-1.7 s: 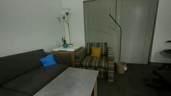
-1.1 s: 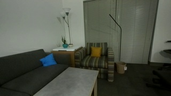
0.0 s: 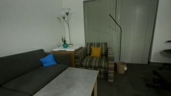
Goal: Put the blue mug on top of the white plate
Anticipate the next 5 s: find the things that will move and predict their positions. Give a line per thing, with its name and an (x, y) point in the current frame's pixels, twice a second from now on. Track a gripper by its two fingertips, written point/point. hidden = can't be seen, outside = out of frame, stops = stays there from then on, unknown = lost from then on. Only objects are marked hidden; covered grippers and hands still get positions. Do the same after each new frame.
black two-finger robot gripper: outside outside (2, 30)/(0, 33) (14, 48)/(0, 49) (16, 54)/(0, 56) (20, 61)/(2, 63) (26, 71)/(5, 73) (24, 83)/(1, 86) (25, 84)/(6, 88) (24, 90)/(7, 94) (24, 94)/(9, 95)

